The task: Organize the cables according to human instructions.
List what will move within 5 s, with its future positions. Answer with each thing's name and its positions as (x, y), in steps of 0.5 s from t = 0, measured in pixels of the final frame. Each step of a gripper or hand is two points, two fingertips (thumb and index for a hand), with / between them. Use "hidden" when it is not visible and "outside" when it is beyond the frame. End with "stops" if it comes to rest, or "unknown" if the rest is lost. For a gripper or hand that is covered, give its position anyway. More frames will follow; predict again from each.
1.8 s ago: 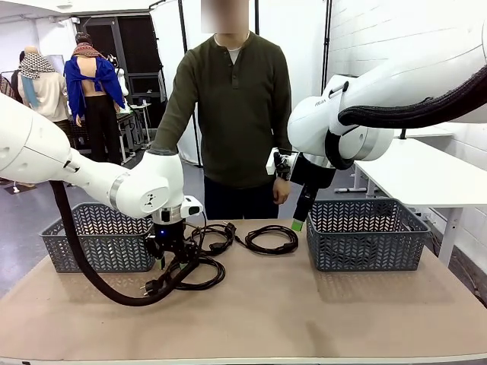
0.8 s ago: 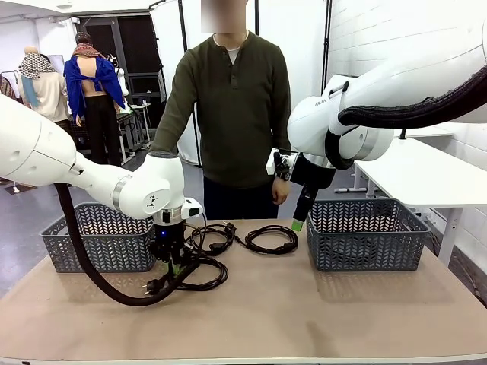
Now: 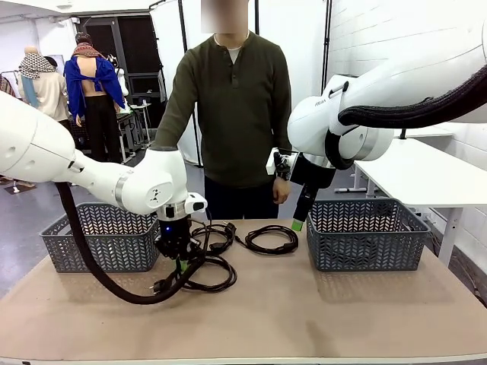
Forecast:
coiled black power cable: (197, 275) (196, 256) (164, 227) (154, 224) (143, 220) (135, 217) (115, 212) (105, 205) (109, 208) (113, 210) (116, 213)
hand on the left: outside (147, 197)/(135, 202) (178, 196)/(174, 200) (189, 200)/(185, 202) (200, 204)/(195, 204) (206, 207)/(201, 205) stops
robot's left gripper: (184, 270)/(179, 269) (183, 249)/(179, 247) (160, 216)/(157, 214) (132, 206)/(131, 205) (136, 206)/(134, 205) (134, 206)/(132, 205) (116, 198)/(115, 197) (107, 192)/(106, 191) (111, 195)/(110, 194) (113, 196)/(112, 194) (118, 200)/(118, 198)

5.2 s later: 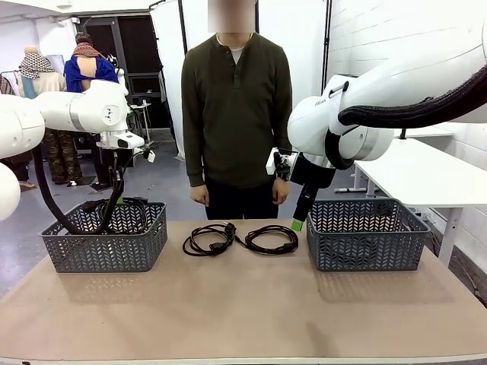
coiled black power cable: (118, 214) (118, 217) (116, 252) stops
robot's left gripper: (119, 202)/(119, 200) (119, 205)/(118, 204) (117, 205)/(116, 200) (117, 195)/(113, 185) (118, 193)/(113, 184) (119, 193)/(114, 184) (120, 192)/(114, 183) (116, 181)/(110, 175) (115, 189)/(108, 179) (109, 203)/(102, 191) (110, 204)/(104, 192)

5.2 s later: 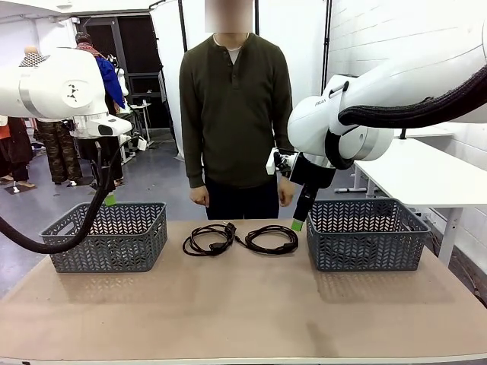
hand on the left: (208, 206)/(202, 205) (211, 203)/(206, 202) (217, 201)/(212, 199) (222, 202)/(216, 200) (221, 205)/(216, 202) (211, 206)/(206, 204) (205, 207)/(200, 207) (204, 207)/(200, 207) (207, 206)/(202, 206) stops
hand on the right: (280, 204)/(285, 206) (318, 194)/(334, 195) (335, 194)/(354, 195) (337, 197)/(355, 198) (336, 197)/(355, 198) (335, 194)/(355, 199) stops
robot's left gripper: (111, 204)/(104, 192) (116, 217)/(106, 201) (129, 237)/(121, 219) (132, 241)/(123, 222) stops
robot's right gripper: (303, 212)/(295, 229) (303, 212)/(295, 229) (303, 212)/(295, 229) (303, 212)/(295, 229) (303, 212)/(295, 229) (303, 212)/(295, 229) (300, 206)/(296, 223) (286, 210)/(284, 224) (280, 216)/(278, 232) (280, 215)/(278, 232) (275, 221)/(274, 238)

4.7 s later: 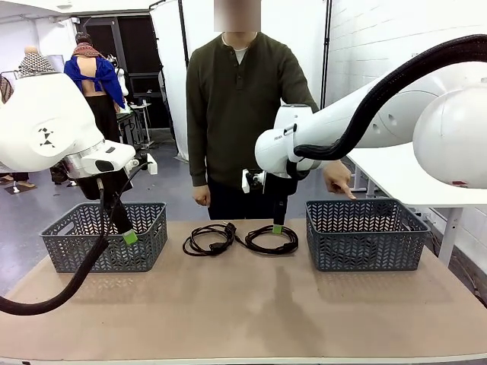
coiled black cable: (270, 240) (270, 240) (270, 240) (270, 240) (270, 240) (270, 240) (270, 240) (270, 237) (270, 230) (267, 209) (270, 191)
hand on the right: (334, 192)/(355, 199) (334, 192)/(355, 199) (334, 192)/(355, 199) (334, 192)/(355, 199) (334, 192)/(355, 199) (334, 192)/(355, 199) (334, 192)/(355, 199) (334, 192)/(355, 199) (334, 192)/(355, 199) (326, 192)/(344, 196) (297, 195)/(304, 198)
robot's right gripper: (279, 216)/(277, 232) (273, 225)/(272, 242) (271, 231)/(271, 247) (271, 236)/(272, 253) (271, 238)/(272, 255) (271, 242)/(271, 259) (270, 247)/(271, 257) (271, 252)/(271, 254) (271, 247)/(271, 249) (268, 219)/(268, 221) (269, 204)/(269, 206)

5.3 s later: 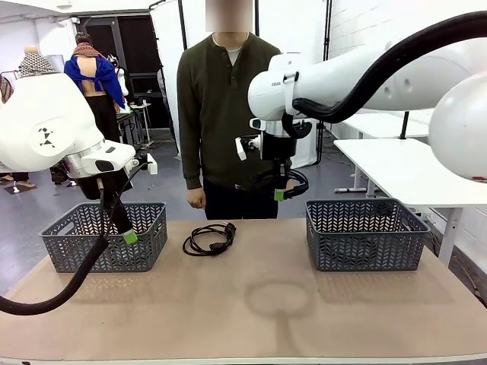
coiled black cable: (278, 184) (311, 187) (328, 190) (340, 192) (345, 194) (355, 198) (360, 202) (360, 211) (360, 239) (359, 250) (359, 250)
robot's right gripper: (279, 198)/(279, 200) (312, 203)/(313, 204) (340, 206)/(340, 208) (340, 207)/(340, 209) (350, 210)/(351, 212) (363, 212)/(364, 214) (369, 216)/(370, 218) (366, 221)/(367, 223) (361, 215)/(367, 225) (358, 208)/(367, 222) (359, 208)/(366, 222)

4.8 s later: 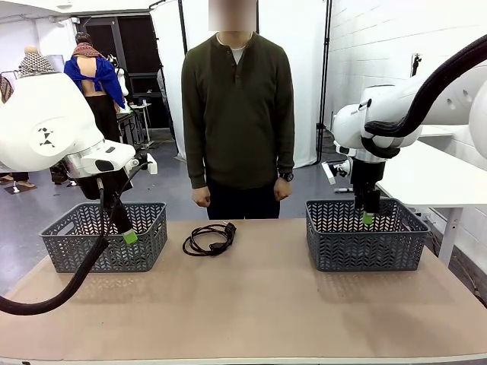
hand on the left: (208, 205)/(204, 207) (209, 204)/(204, 206) (209, 204)/(205, 205) (210, 204)/(205, 205) (210, 204)/(205, 205) (211, 203)/(206, 204) (214, 201)/(210, 202) (220, 199)/(215, 200) (221, 199)/(217, 200) (218, 199)/(213, 201) (211, 202)/(206, 205)
hand on the right: (275, 198)/(279, 200) (276, 198)/(279, 200) (277, 199)/(280, 201) (277, 201)/(281, 204) (284, 202)/(287, 208) outside (336, 195)/(352, 198) stops
robot's right gripper: (359, 208)/(367, 222) (352, 204)/(355, 217) (336, 196)/(333, 210) (316, 206)/(307, 223) (315, 215)/(307, 234) (315, 213)/(306, 232) (315, 214)/(306, 232) (315, 213)/(306, 232) (315, 213)/(306, 232) (311, 212)/(303, 231) (285, 204)/(283, 224)

